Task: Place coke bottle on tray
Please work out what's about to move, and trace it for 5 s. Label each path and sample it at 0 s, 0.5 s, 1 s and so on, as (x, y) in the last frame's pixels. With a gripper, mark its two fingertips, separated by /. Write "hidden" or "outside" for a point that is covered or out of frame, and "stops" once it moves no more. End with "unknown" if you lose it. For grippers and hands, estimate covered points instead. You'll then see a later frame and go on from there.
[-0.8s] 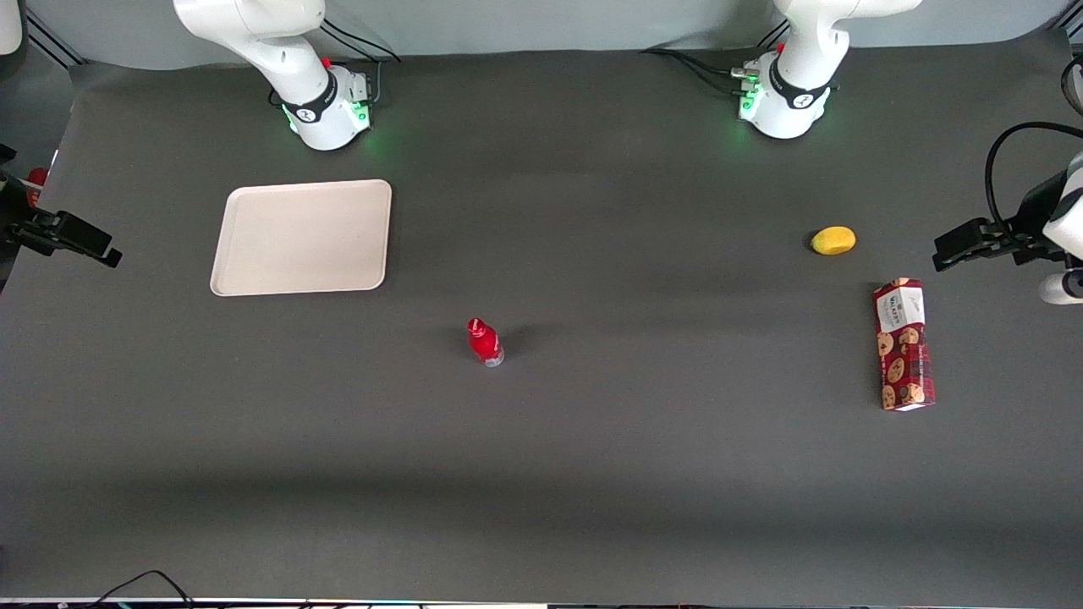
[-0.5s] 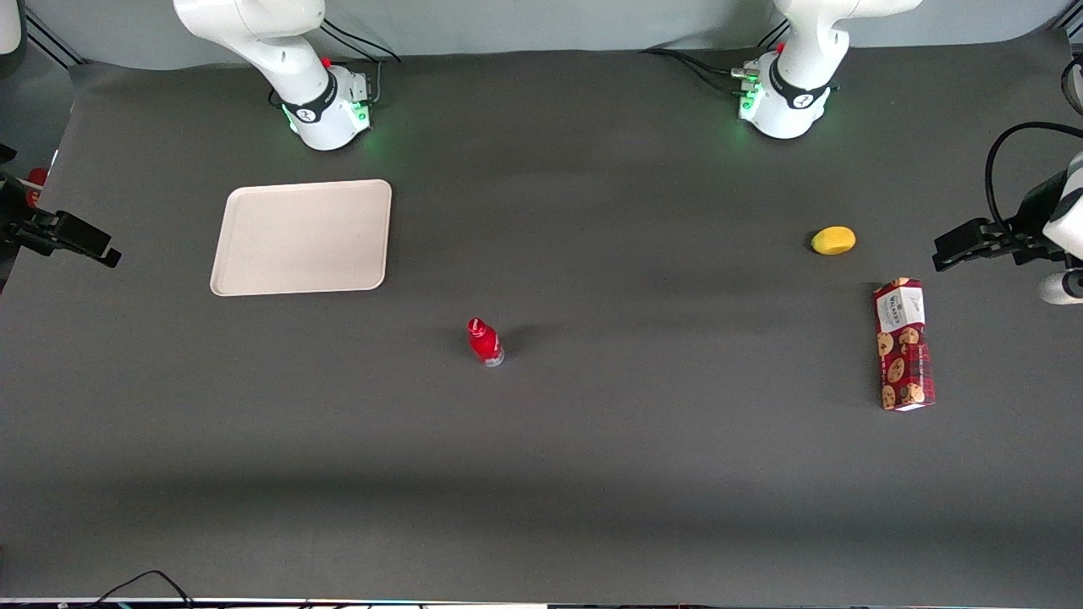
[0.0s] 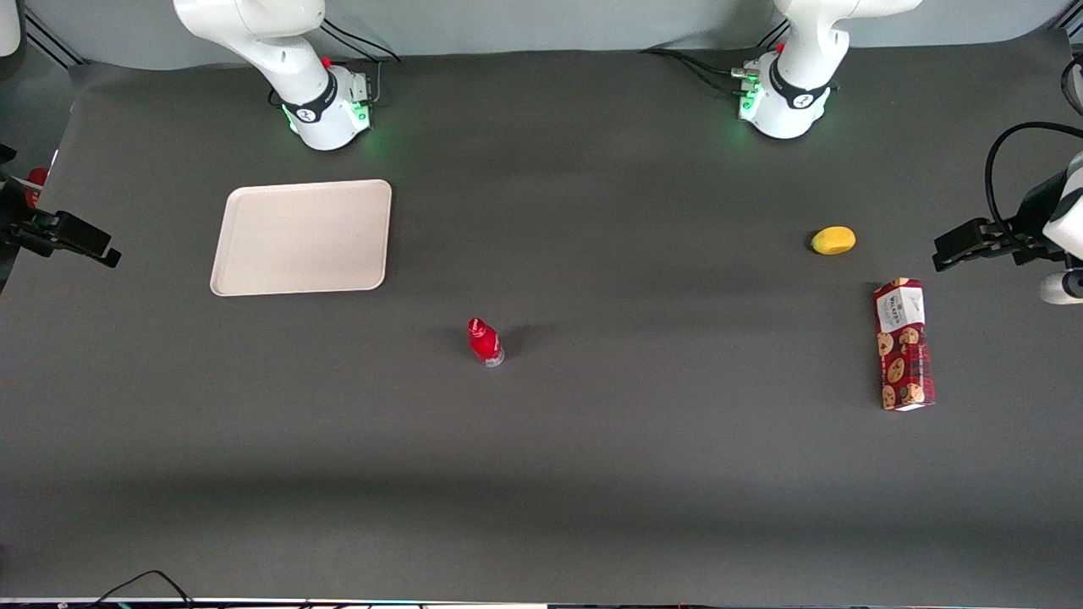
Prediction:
red coke bottle: (486, 342) (486, 342) (486, 342) (486, 342) (486, 342) (486, 342) (486, 342) (486, 342) (486, 342) (489, 342) (468, 322)
gripper: (54, 252)/(114, 262) (53, 253)/(114, 260) (92, 257)/(157, 256) (286, 245)/(349, 223) (417, 284)/(474, 267) (435, 319)/(486, 307) (447, 335)/(496, 323) (454, 338)/(502, 326) (458, 339)/(500, 328) (473, 335)/(496, 329) (446, 307)/(474, 299)

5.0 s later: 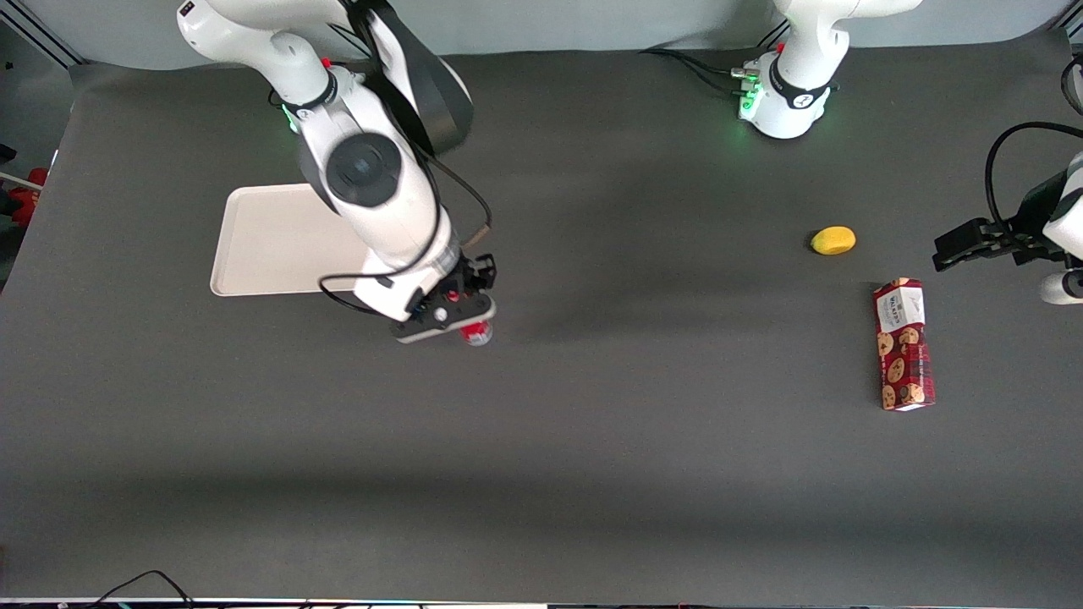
red coke bottle: (467, 321) (417, 309) (322, 285) (252, 265) (223, 253) (217, 247) stops
gripper: (444, 305)/(473, 297) (395, 294)/(425, 286) (288, 290)/(315, 281) (217, 253)/(242, 245) (188, 241)/(211, 234) (187, 239)/(208, 233) (189, 240)/(211, 234) (147, 243)/(191, 229) (84, 241)/(146, 223) (55, 259)/(130, 239) (70, 267)/(136, 253)

